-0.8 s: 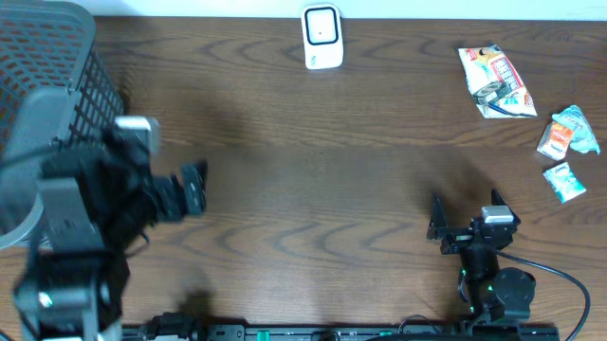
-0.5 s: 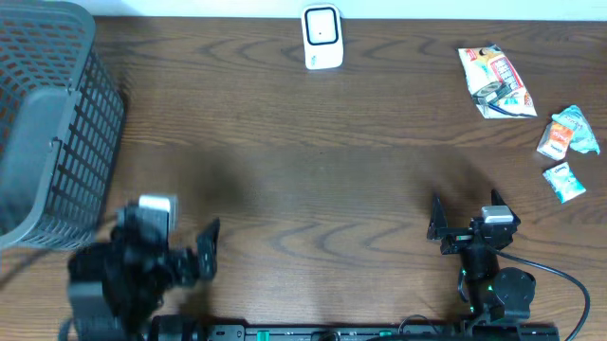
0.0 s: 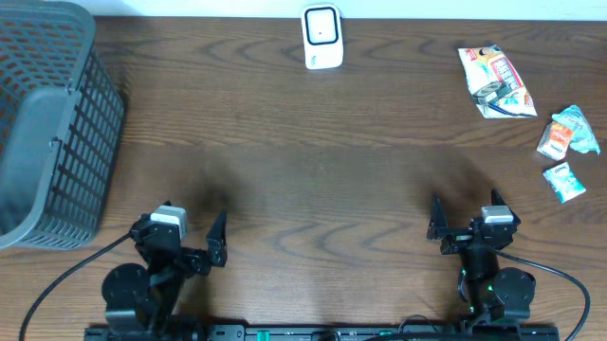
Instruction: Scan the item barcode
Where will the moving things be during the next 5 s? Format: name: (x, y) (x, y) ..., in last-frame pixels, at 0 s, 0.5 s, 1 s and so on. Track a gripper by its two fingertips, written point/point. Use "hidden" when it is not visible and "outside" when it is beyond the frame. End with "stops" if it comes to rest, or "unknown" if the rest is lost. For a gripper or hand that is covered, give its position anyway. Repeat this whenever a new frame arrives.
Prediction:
robot's left gripper: (172, 204)/(223, 213) (167, 193)/(211, 190) (166, 194)/(212, 193) (158, 195)/(207, 193) stops

